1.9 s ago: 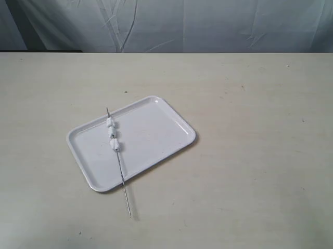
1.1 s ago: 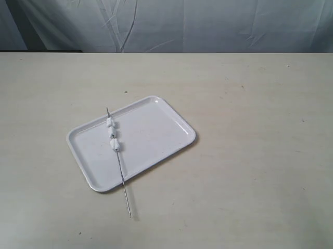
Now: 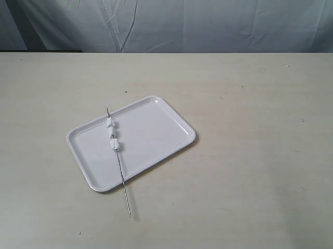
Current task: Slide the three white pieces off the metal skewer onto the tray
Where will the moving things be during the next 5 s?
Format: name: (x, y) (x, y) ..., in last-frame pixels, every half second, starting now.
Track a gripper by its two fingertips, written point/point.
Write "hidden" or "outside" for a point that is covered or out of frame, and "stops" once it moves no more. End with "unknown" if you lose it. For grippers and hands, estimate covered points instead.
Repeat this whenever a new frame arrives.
robot's left gripper: outside outside (36, 163)/(36, 163) (86, 147)/(86, 147) (124, 143)/(124, 143) (141, 150)/(141, 150) (131, 131)/(131, 131) (102, 166)/(102, 166) (122, 164)/(136, 158) (116, 166)/(131, 161) (125, 175)/(126, 175)
robot's right gripper: outside outside outside outside outside (329, 94)/(329, 94) stops

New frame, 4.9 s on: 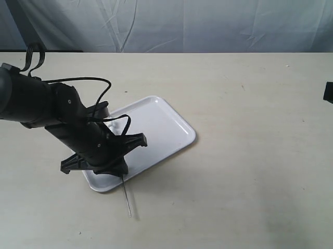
metal skewer: (119, 162) (117, 155) (102, 142) (104, 146) (118, 162) (119, 169) (121, 173) (122, 174) (123, 176) (119, 195) (114, 214)
white marshmallow piece: (111, 123) (121, 112) (120, 92) (120, 85) (126, 94) (126, 102) (128, 106) (130, 105) (132, 105) hidden hidden
white marshmallow piece: (113, 132) (120, 122) (116, 104) (116, 100) (124, 110) (125, 117) (126, 122) (128, 125) (129, 128) (125, 145) (122, 162)
white marshmallow piece: hidden hidden hidden (111, 119) (122, 133) (123, 137) (124, 141) (125, 143) (126, 146) (122, 165) (119, 184)
robot's left gripper: (122, 174)/(128, 172) (128, 174)/(129, 174) (103, 148)/(104, 147) (115, 172)/(116, 172) (119, 199)/(120, 198) (120, 173)/(120, 172) (131, 181)/(132, 181) (133, 181)/(133, 180) (130, 188)/(131, 188) (127, 213)/(127, 213) (121, 246)/(121, 245)
robot's right gripper: (327, 92)/(327, 92) (327, 92)/(327, 92) (327, 92)/(327, 92) (291, 94)/(291, 94) (219, 93)/(219, 93) (153, 117)/(159, 123) (130, 110)/(140, 113) (123, 106)/(133, 110) (125, 107)/(132, 109) (122, 106)/(127, 107) (133, 94)/(138, 95)

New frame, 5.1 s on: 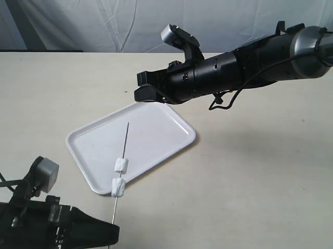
metal skewer: (113, 217) (116, 189) (120, 176) (119, 177) (119, 177) (117, 184) (112, 218) (110, 208) (112, 162) (111, 164) (107, 172)
white marshmallow piece: (121, 165) (120, 141) (123, 127) (121, 129) (121, 130) (122, 130) (129, 132) (132, 132) hidden hidden hidden
white marshmallow piece: (118, 187) (118, 160) (122, 146) (121, 147) (121, 147) (120, 154) (117, 187) (114, 178) (112, 135) hidden hidden
robot's left gripper: (122, 235)/(123, 234) (124, 202)/(124, 202) (128, 188)/(129, 187) (127, 188)/(128, 188) (127, 188)/(128, 188) (127, 188)/(128, 188) (120, 244)/(121, 243) (118, 195)/(119, 194) (119, 172)/(120, 171) (121, 171)/(121, 171) (114, 243)/(114, 242)
robot's right gripper: (134, 98)/(139, 99) (126, 102)/(138, 105) (116, 117)/(129, 119) (111, 123)/(124, 126) (113, 135)/(126, 137) (117, 136)/(122, 137) (122, 131)/(127, 132) (114, 119)/(130, 122) (105, 130)/(121, 135) (106, 137)/(113, 139) (114, 127)/(122, 128)

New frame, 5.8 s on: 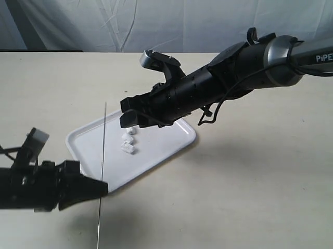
metal skewer: (101, 184) (111, 169) (129, 164) (131, 162) stops
robot's left gripper: (109, 193)/(109, 192) (105, 177)/(108, 175) (114, 161)/(117, 156) (54, 110)/(54, 110) outside outside outside outside outside outside outside
robot's right gripper: (118, 125)/(136, 125) (109, 126)/(127, 126) (106, 124)/(123, 122) (142, 89)/(143, 89) (236, 27)/(236, 26) (331, 66)/(331, 66) outside outside outside outside outside

